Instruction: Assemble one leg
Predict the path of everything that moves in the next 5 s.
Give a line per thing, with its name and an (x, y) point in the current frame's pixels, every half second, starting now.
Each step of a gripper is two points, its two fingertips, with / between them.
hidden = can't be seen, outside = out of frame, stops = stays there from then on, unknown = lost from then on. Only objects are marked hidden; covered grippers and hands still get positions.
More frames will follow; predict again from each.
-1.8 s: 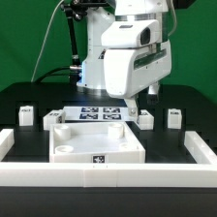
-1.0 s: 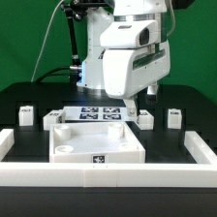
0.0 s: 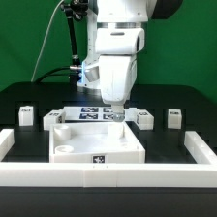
white square tabletop: (96, 145) (96, 145) (96, 145) (96, 145) (90, 149) (89, 149) (106, 149) (140, 150) (155, 151) stops
gripper: (119, 120)/(123, 109) (99, 123)/(97, 117) (84, 130)/(84, 122) (87, 137)/(86, 128) (86, 133)/(86, 131) (86, 133)/(86, 132) (99, 133)/(99, 132) (135, 134)/(134, 134) (145, 135)/(144, 134) (145, 139)/(142, 131) (146, 140)/(142, 130)

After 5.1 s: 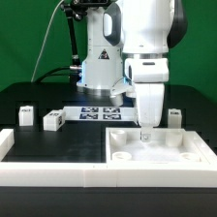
gripper: (146, 140)/(142, 130) (150, 119)/(151, 111) (149, 111)/(155, 104) (149, 108)/(169, 103) (148, 108)/(176, 106) (161, 107)/(191, 106) (158, 107)/(187, 107) (156, 105)/(184, 104) (161, 105)/(189, 106) (162, 114)/(189, 115) (163, 118)/(188, 119)

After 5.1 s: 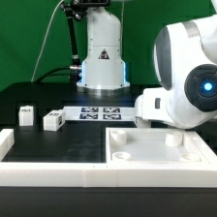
white table leg with tags: (175, 118) (175, 118) (174, 113) (177, 95) (179, 90) (178, 88) (183, 87) (183, 93) (188, 98) (193, 103) (194, 108)
gripper: (166, 118)/(184, 119) (169, 118)/(181, 119) (169, 112)/(181, 113) (171, 88)/(184, 89) (173, 95)/(187, 96) (167, 78)/(181, 79) (177, 81)/(191, 79) (176, 85)/(190, 83) (175, 85)/(189, 84) (185, 95)/(200, 94) (185, 100)/(200, 99)

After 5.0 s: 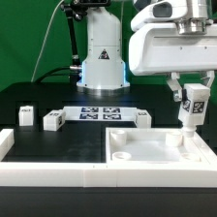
white table leg with tags: (194, 108) (198, 123) (195, 136) stops
gripper: (185, 100)/(200, 99) (189, 113)/(204, 112) (186, 126)/(201, 124) (186, 129)/(202, 128) (178, 129)/(210, 127) (177, 126)/(212, 124) (181, 112)/(215, 110) (180, 117)/(215, 112) (178, 128)/(213, 123) (188, 127)/(204, 125) (187, 126)/(204, 125)

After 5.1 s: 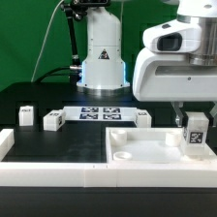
gripper: (186, 125)/(205, 125) (186, 124)/(204, 128) (189, 123)/(201, 129) (184, 121)/(208, 132) (177, 123)/outside (177, 129)/(215, 127) (186, 129)/(208, 126) (186, 129)/(203, 127) (185, 128)/(204, 130) (186, 127)/(202, 132) (185, 125)/(204, 134)

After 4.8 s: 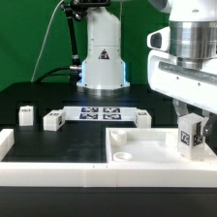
gripper: (187, 126)/(201, 132) (181, 124)/(209, 135) (174, 127)/(215, 132) (175, 131)/(215, 129) (179, 133)/(208, 128) (185, 132)/(202, 130) (184, 131)/(203, 132) (183, 129)/(199, 134) (185, 128)/(196, 134) (183, 127)/(198, 137) (175, 127)/(213, 135)

